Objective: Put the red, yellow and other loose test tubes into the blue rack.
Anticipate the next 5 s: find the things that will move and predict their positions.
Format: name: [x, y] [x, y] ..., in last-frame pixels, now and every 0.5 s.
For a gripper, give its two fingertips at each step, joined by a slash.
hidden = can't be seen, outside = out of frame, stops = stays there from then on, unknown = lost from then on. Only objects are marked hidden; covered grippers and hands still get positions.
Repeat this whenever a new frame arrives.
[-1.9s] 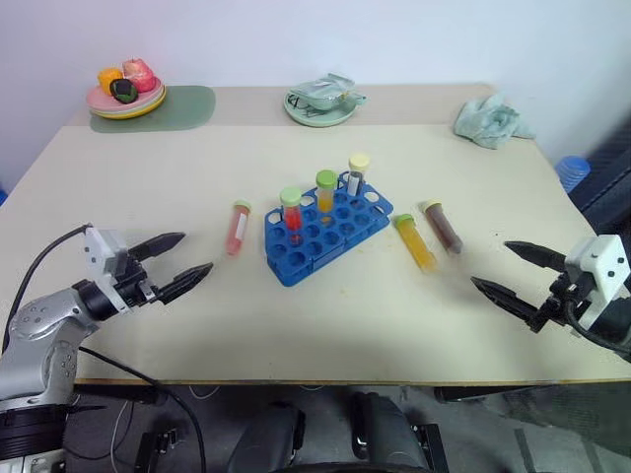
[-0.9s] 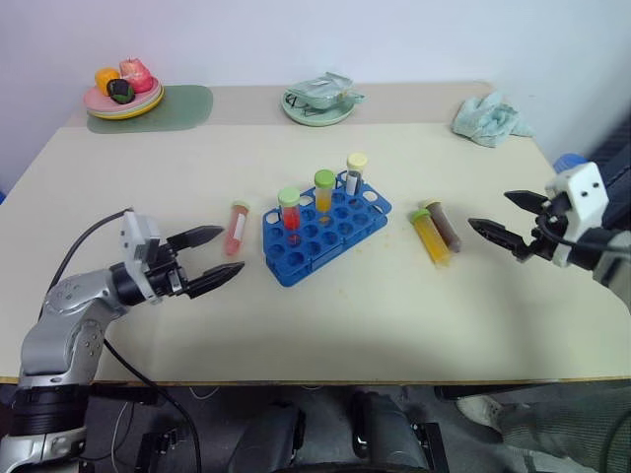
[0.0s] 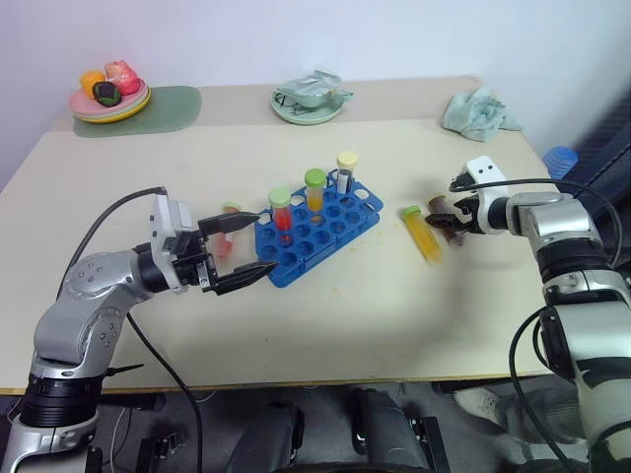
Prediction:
brown test tube with cream cap: [446, 220] [447, 217] [448, 216] [382, 193] [356, 181] [358, 179] [360, 177] [358, 182] [357, 188] [355, 193] [361, 193]
left gripper: [260, 217]/[278, 263] [259, 220]/[277, 266] [257, 222]/[277, 267] [249, 225]/[270, 266] [244, 223]/[266, 263] [240, 222]/[263, 262] [236, 221]/[260, 260] [236, 221]/[261, 260] [237, 222]/[263, 259] [238, 223]/[264, 258] [251, 218]/[276, 253]
right gripper: [425, 219]/[454, 204] [428, 215]/[450, 203] [430, 214]/[447, 203] [364, 190]/[384, 176] [339, 169]/[364, 160] [344, 165]/[368, 161] [350, 162]/[373, 162] [345, 164]/[373, 161] [339, 168]/[373, 160] [332, 171]/[374, 159] [364, 159]/[409, 134]

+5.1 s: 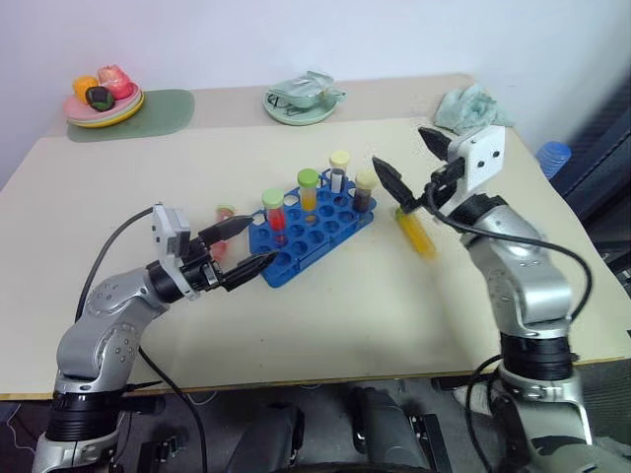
yellow test tube with green cap: [416, 232] [417, 233] [419, 234] [378, 205] [337, 176] [330, 200] [334, 203] [341, 203] [348, 202] [349, 201] [339, 192]
left gripper: [253, 218]/[278, 252] [272, 220]/[296, 255] [263, 228]/[289, 261] [261, 224]/[285, 258] [258, 221]/[281, 255] [251, 221]/[276, 255] stops
right gripper: [373, 157]/[418, 128] [398, 204]/[433, 191] [394, 225]/[424, 212] [360, 197]/[388, 187] [325, 169]/[353, 162] [317, 191]/[343, 183] [320, 197]/[347, 187] [327, 199]/[354, 190] [333, 198]/[359, 191] [333, 196]/[359, 185] [323, 188]/[350, 176]

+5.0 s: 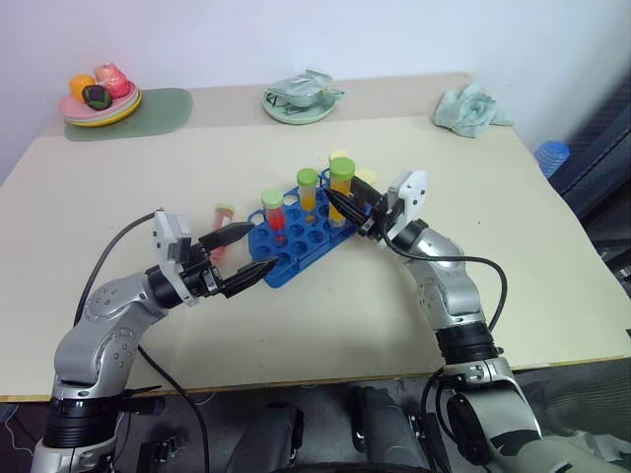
yellow test tube with green cap: [339, 192] [329, 197] [330, 196] [336, 199] [335, 200] [334, 200] [333, 199] [329, 199] [332, 199] [332, 204] [332, 215]
right gripper: [323, 188]/[350, 176] [314, 193]/[340, 181] [314, 194]/[339, 185] [321, 197]/[346, 187] [319, 198]/[345, 188] [318, 199]/[344, 189] [318, 201]/[343, 190] [314, 202]/[337, 191] [317, 202]/[340, 191] [315, 205]/[341, 188] [312, 212]/[342, 180]

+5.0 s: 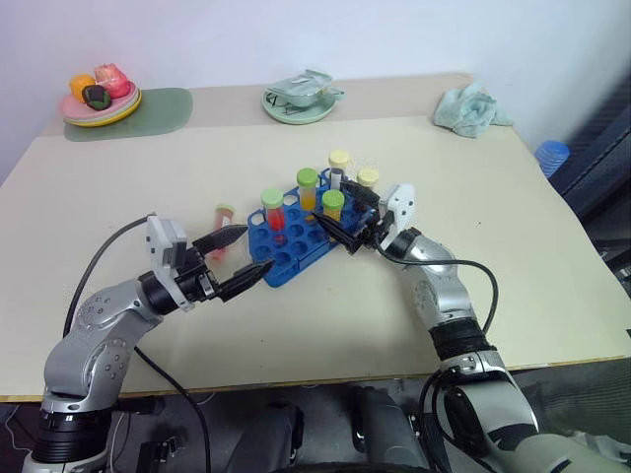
red test tube with pale green cap: [220, 233] [224, 231] [229, 229] [229, 228] [228, 227] [226, 227] [223, 228] [232, 227] [277, 221] [308, 218] [310, 220]
left gripper: [248, 227]/[275, 261] [194, 236]/[231, 256] [166, 221]/[204, 231] [196, 210]/[229, 216] [219, 210]/[239, 223] [223, 203]/[241, 216] [221, 210]/[236, 215] [225, 211]/[247, 217] [272, 205]/[292, 214] [303, 201]/[323, 212] [306, 202]/[328, 218]
right gripper: [312, 212]/[342, 180] [371, 262]/[394, 222] [418, 275]/[434, 225] [395, 225]/[409, 165] [374, 224]/[383, 162] [366, 224]/[375, 162] [364, 225]/[375, 164] [363, 229]/[379, 173] [371, 233]/[396, 179] [376, 232]/[407, 181] [376, 231]/[408, 180]

